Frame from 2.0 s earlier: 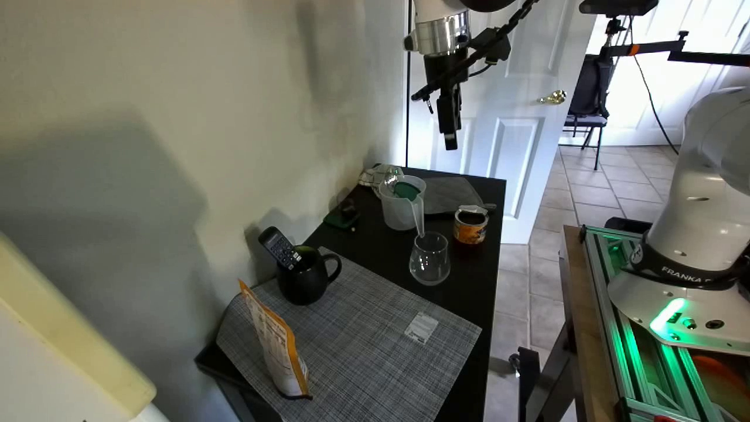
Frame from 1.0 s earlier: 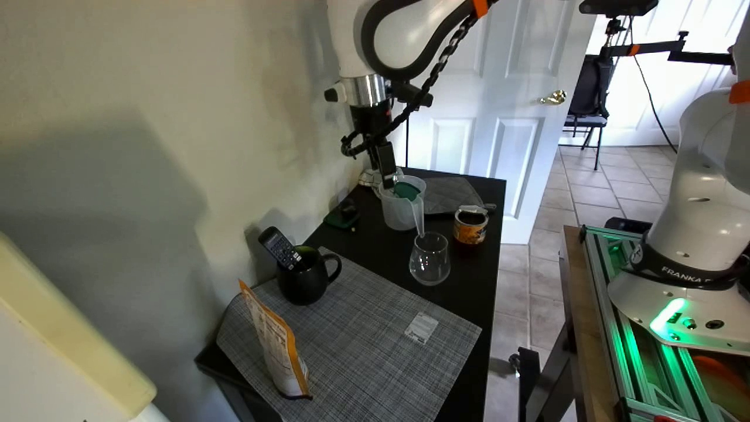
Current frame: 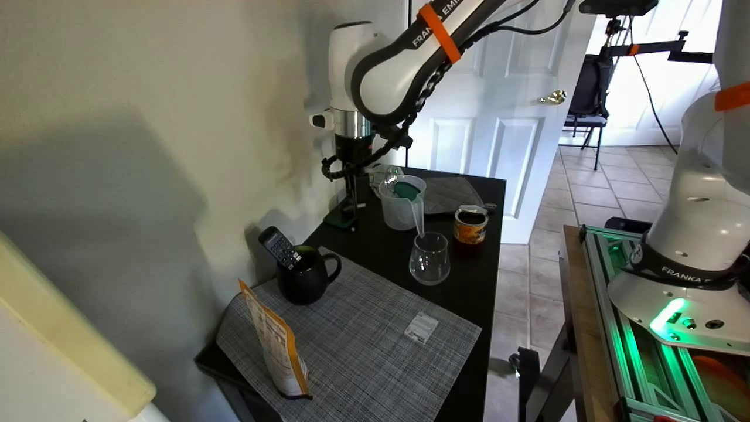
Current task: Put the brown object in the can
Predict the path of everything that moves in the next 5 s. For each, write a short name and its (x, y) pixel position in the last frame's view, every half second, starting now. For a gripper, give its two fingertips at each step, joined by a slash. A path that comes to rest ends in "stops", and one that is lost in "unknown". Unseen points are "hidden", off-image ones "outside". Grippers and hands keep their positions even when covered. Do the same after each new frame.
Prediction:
gripper: (351, 195)/(360, 214) (342, 221)/(346, 243) (343, 231)/(345, 252) (339, 230)/(341, 250) (326, 229)/(328, 250) (318, 243)/(321, 258) (311, 261)/(314, 270) (307, 264)/(309, 271) (305, 266)/(306, 270) (303, 266)/(304, 268) (335, 241)/(335, 243)

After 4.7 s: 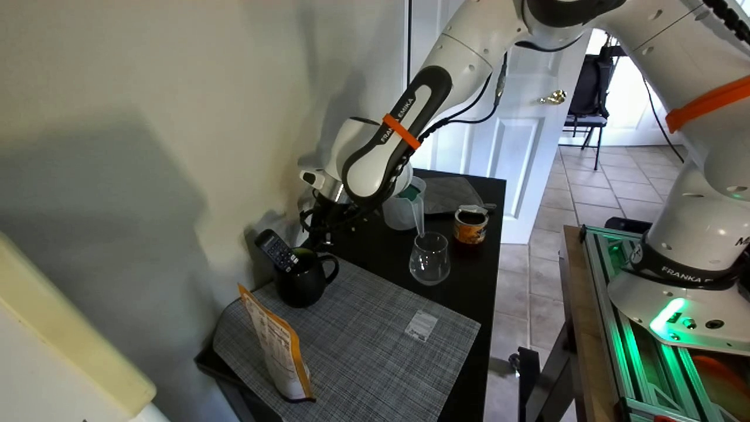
small brown object: hidden hidden (390, 198) (444, 165) (484, 181) (477, 183) (470, 186) (448, 223) (446, 226) (447, 219) (455, 211)
gripper: (310, 259)/(310, 261) (355, 228)/(356, 230) (389, 200)/(390, 202) (446, 165)/(446, 167) (484, 182)/(484, 184) (503, 165)/(502, 166) (471, 188)/(470, 189) (453, 235)/(452, 237) (451, 226)/(450, 228) (450, 227)/(450, 229) (455, 214)/(454, 216)

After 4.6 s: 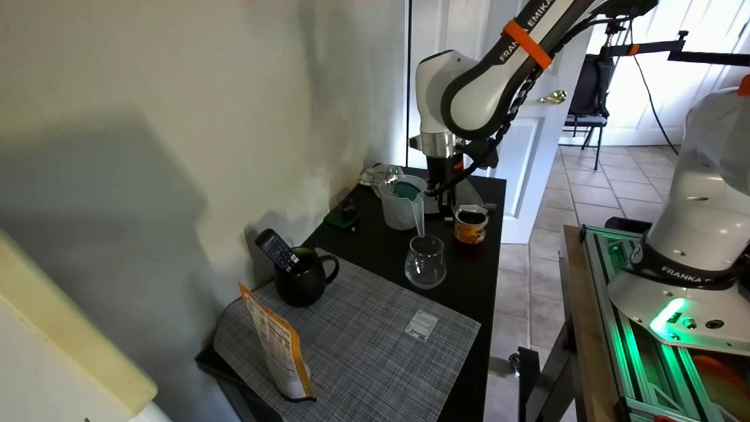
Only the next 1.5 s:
small brown object: (448, 218) (456, 209) (468, 200) (471, 207)
gripper: (450, 226)/(450, 228) (457, 210)/(456, 212) (469, 200)/(468, 202) (476, 197)/(471, 209)

